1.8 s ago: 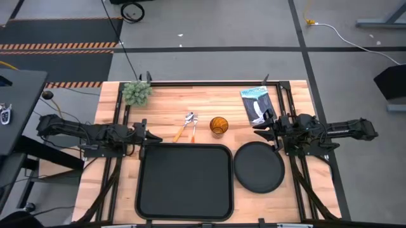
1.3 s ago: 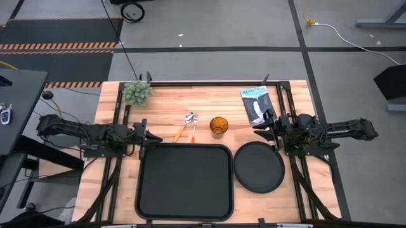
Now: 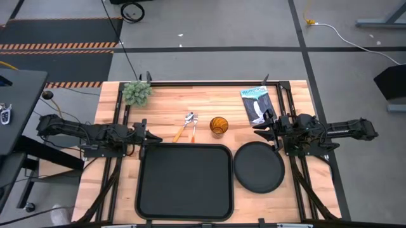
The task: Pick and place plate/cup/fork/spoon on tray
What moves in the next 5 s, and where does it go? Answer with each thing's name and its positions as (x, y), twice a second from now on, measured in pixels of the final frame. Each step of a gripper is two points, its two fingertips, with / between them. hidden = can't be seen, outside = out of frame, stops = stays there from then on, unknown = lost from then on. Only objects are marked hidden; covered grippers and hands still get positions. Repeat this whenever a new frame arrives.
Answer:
robot's right gripper: (254, 131)/(253, 127) (254, 131)/(253, 127) (254, 131)/(253, 127) (257, 128)/(256, 124) (258, 116)/(258, 112) (230, 122)/(230, 118) (221, 128)/(222, 123) (221, 138)/(220, 131) (223, 139)/(221, 132) (223, 135)/(222, 133) (224, 134)/(224, 134)

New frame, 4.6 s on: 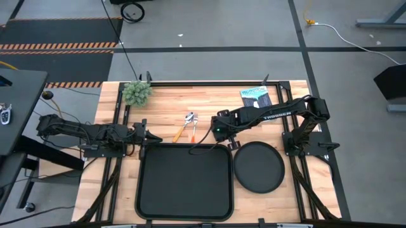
robot's right gripper: (223, 135)/(223, 134) (224, 135)/(224, 135) (226, 159)/(226, 159) (226, 162)/(225, 161) (227, 163)/(224, 159) (235, 162)/(232, 153) (245, 155)/(245, 146) (254, 164)/(256, 158) (241, 184)/(245, 178) (240, 189)/(244, 183) (243, 188)/(247, 182)

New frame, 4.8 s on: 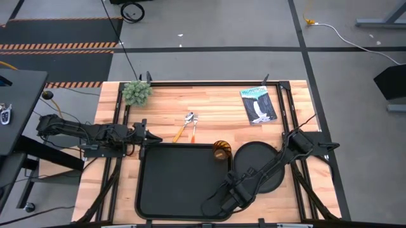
round black plate: (259, 167) (259, 167) (259, 167) (259, 166) (263, 173) (253, 188) (231, 198) (214, 196) (198, 193) (200, 194) (206, 194)
robot's right gripper: (242, 189)/(246, 183) (246, 189)/(249, 183) (249, 191)/(252, 186) (251, 190)/(254, 186) (253, 193)/(253, 193) (239, 205)/(239, 205) (219, 219)/(219, 219) (211, 215)/(211, 215) (212, 216)/(212, 216) (227, 203)/(227, 203) (232, 199)/(232, 199)

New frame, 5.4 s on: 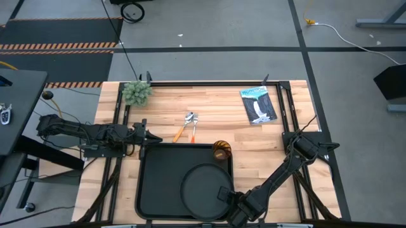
robot's left gripper: (162, 139)/(162, 140) (162, 139)/(162, 140) (162, 139)/(162, 140) (162, 139)/(162, 140) (163, 134)/(163, 135) (161, 125)/(161, 126) (170, 130)/(171, 131) (178, 130)/(180, 133) (188, 124)/(193, 127) (191, 123)/(195, 126) (192, 126)/(196, 128)
robot's right gripper: (233, 200)/(230, 199) (236, 202)/(230, 199) (212, 191)/(207, 185) (204, 149)/(202, 140) (214, 141)/(213, 133) (222, 139)/(221, 131) (218, 126)/(219, 118) (219, 118)/(221, 110) (223, 118)/(226, 110) (231, 126)/(232, 117) (231, 129)/(232, 120)

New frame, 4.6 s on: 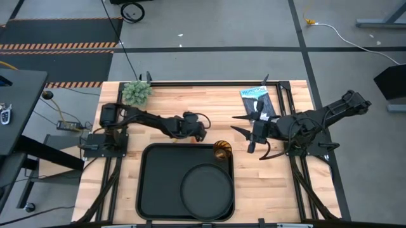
fork with orange handle: (194, 129) (194, 129) (193, 129) (195, 125) (183, 156) (178, 179) (176, 187) (175, 188) (177, 187) stops
robot's left gripper: (192, 124)/(197, 127) (192, 126)/(196, 128) (193, 126)/(193, 126) (198, 123)/(198, 123) (186, 155)/(186, 155) (177, 177)/(177, 177) (176, 181)/(176, 181) (174, 182)/(175, 182) (173, 182)/(177, 183) (178, 156)/(180, 158) (174, 133)/(174, 133)
robot's right gripper: (231, 126)/(232, 118) (231, 129)/(232, 120) (231, 128)/(232, 120) (231, 129)/(232, 121) (231, 130)/(232, 122) (230, 136)/(230, 127) (231, 140)/(230, 131) stops

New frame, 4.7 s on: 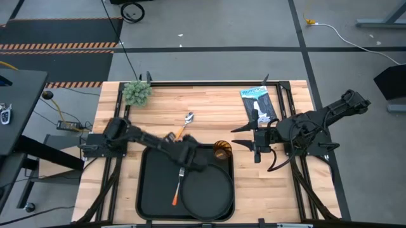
spoon with yellow handle: (183, 127) (183, 127) (183, 127) (183, 127) (183, 127) (182, 119) (172, 144) (169, 168) (169, 182) stops
robot's left gripper: (180, 145)/(181, 147) (174, 134)/(174, 134) (179, 123)/(183, 126) (182, 125)/(186, 128) (183, 127)/(184, 129) (182, 120)/(183, 121) (175, 140)/(176, 140) (169, 167)/(170, 168) (170, 179)/(171, 180) (168, 182)/(171, 182) (165, 179)/(170, 180)

